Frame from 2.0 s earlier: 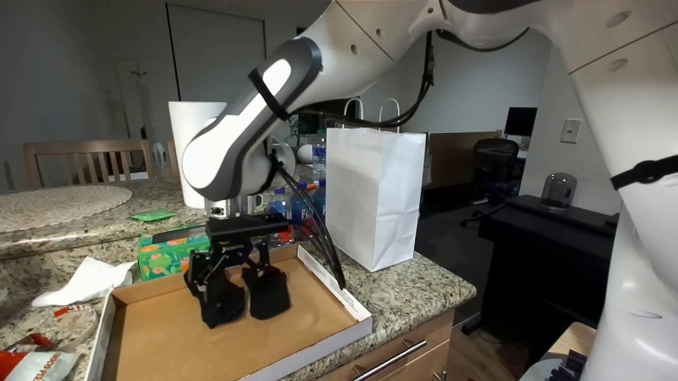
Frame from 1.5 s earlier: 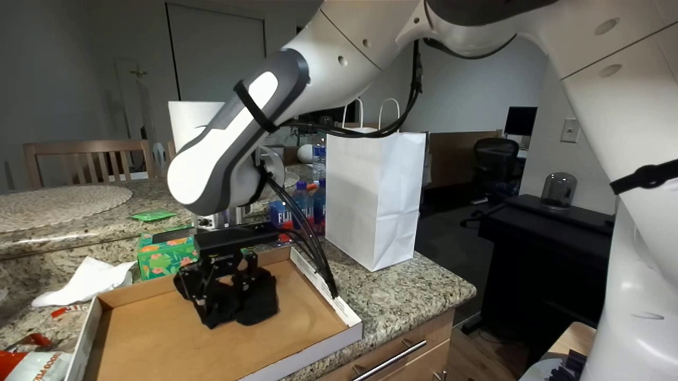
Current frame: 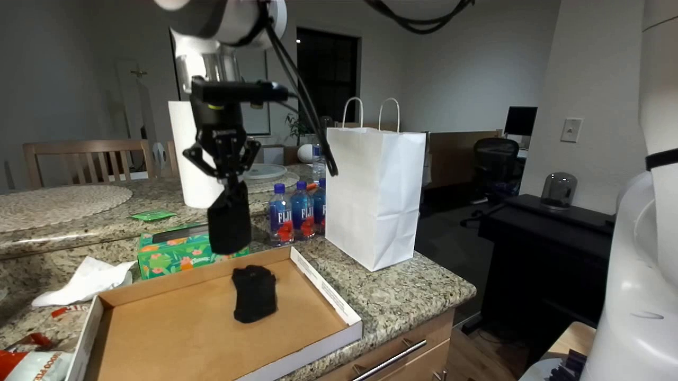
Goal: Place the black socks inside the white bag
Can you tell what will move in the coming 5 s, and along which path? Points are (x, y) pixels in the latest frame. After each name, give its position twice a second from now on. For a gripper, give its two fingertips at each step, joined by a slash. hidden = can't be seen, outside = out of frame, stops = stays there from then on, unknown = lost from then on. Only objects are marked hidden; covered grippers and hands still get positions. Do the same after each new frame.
black sock: (229, 218) (259, 112) (309, 49) (352, 48) (373, 97) hidden hidden hidden hidden hidden hidden
gripper: (236, 200)/(233, 201) (263, 78)/(261, 78) (318, 4)/(316, 3) (365, 25)/(363, 25) (383, 78)/(381, 78) (388, 90)/(375, 89) (356, 44)/(329, 37) (288, 42)/(250, 32) (258, 110)/(218, 109) (260, 189)/(221, 194) (264, 240)/(223, 251)

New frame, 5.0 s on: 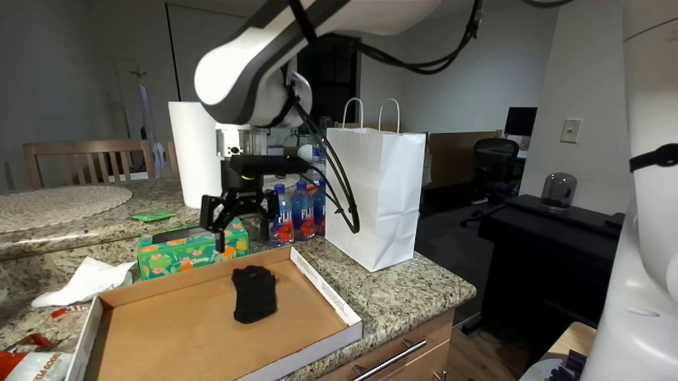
black sock: (254, 293) (254, 293) (255, 296) (259, 292) (258, 276) (264, 210) (298, 139) (353, 79) (384, 66) (381, 96) hidden
gripper: (264, 240)/(223, 251) (273, 275)/(232, 289) (281, 293)/(241, 309) (273, 300)/(251, 309) (271, 285)/(268, 286) (269, 206)/(267, 207) (297, 93)/(294, 94) (368, 17)/(366, 17) (401, 53)/(399, 52) (391, 93)/(384, 93) (377, 55)/(356, 51)

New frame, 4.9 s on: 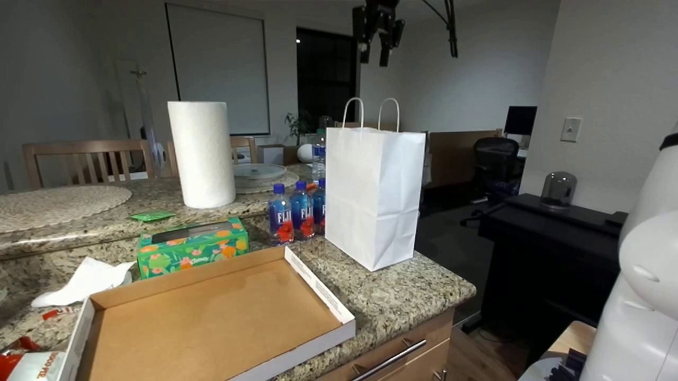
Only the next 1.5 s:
gripper: (384, 69)/(367, 67) (340, 35)/(310, 25) (299, 73)/(263, 69) (295, 94)/(258, 92)

